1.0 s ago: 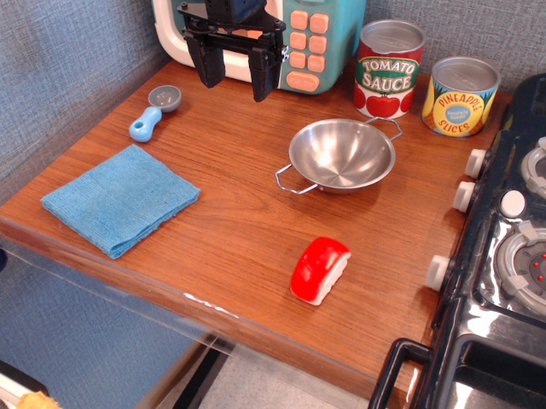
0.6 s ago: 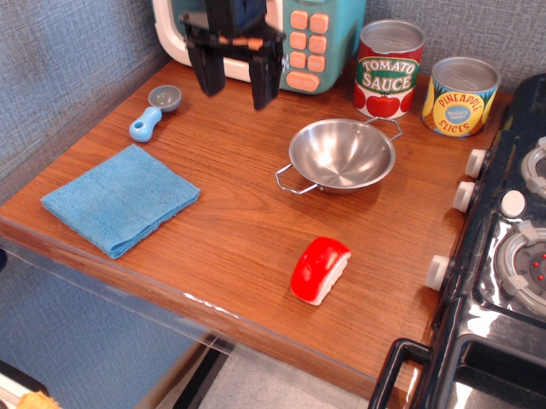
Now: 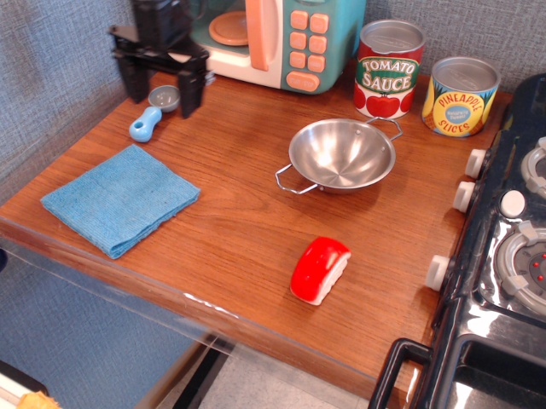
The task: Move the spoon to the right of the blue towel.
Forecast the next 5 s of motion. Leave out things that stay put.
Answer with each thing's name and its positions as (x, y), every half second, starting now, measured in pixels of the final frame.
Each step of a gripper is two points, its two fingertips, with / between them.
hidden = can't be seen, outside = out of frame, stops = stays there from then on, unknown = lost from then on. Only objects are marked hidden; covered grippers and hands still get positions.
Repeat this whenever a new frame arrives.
spoon with blue handle and grey bowl: (155, 112) (155, 112) (153, 112) (155, 103) (162, 90) (196, 111) (245, 172) (276, 245) (268, 259) (241, 251) (228, 248)
black robot gripper: (138, 101)/(187, 116) (103, 117)/(153, 131) (106, 130)/(155, 139) (111, 125)/(154, 132) (126, 115)/(159, 120) (160, 140)/(190, 146) (203, 206)/(237, 214) (231, 280)/(268, 291) (220, 292)/(258, 303) (197, 287)/(235, 296) (188, 285)/(224, 291)

